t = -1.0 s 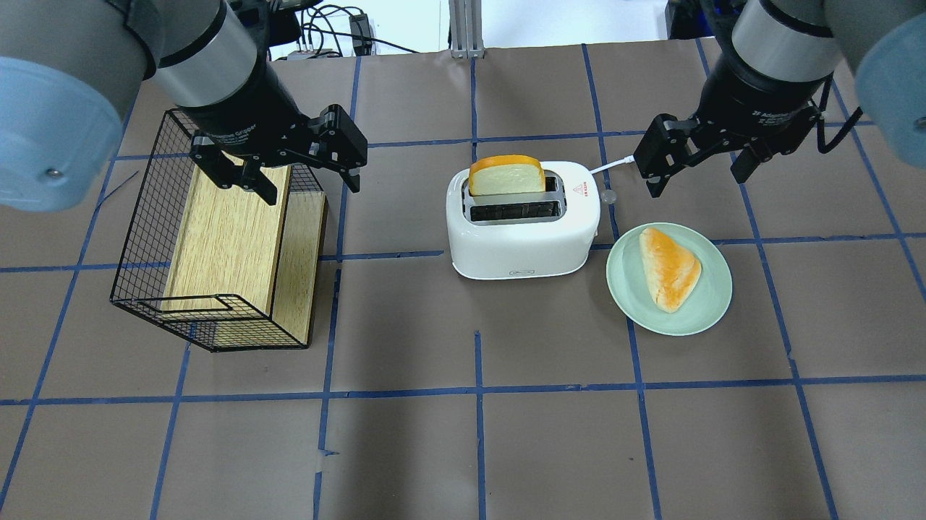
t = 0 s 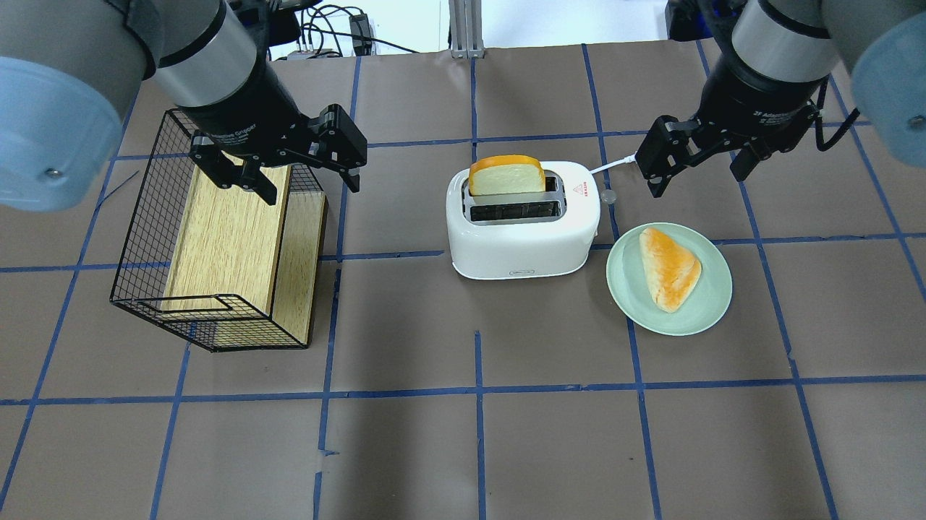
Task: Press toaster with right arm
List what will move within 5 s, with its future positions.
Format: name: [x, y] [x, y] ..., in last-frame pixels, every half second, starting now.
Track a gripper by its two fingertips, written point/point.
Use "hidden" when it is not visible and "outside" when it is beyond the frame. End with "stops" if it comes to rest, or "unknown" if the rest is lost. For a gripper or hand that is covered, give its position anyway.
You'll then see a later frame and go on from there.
right gripper: [657, 194]/[738, 178] [657, 203]/[713, 166] [655, 199]/[673, 170] [646, 174]/[656, 163] [625, 176]/[631, 172] [611, 185]/[617, 181] [609, 194]/[613, 189] [609, 193]/[613, 189] [609, 194]/[613, 190] [608, 201]/[612, 197] [608, 205]/[612, 200]

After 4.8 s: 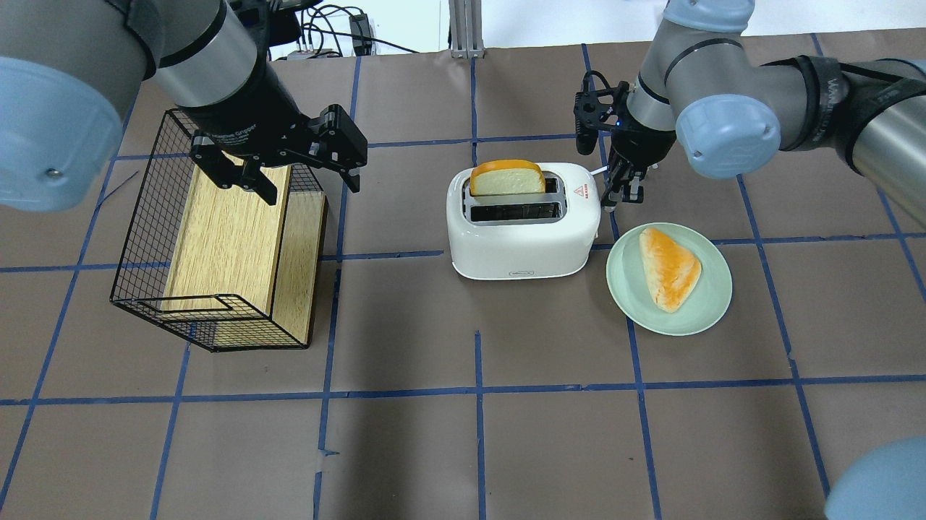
right gripper: [608, 204]/[612, 199] [608, 206]/[612, 202] [607, 210]/[611, 206] [606, 214]/[611, 209] [605, 217]/[610, 212] [605, 218]/[609, 214] [605, 212]/[610, 208] [611, 195]/[630, 186] [623, 171]/[679, 148] [630, 170]/[700, 148] [634, 176]/[709, 159]

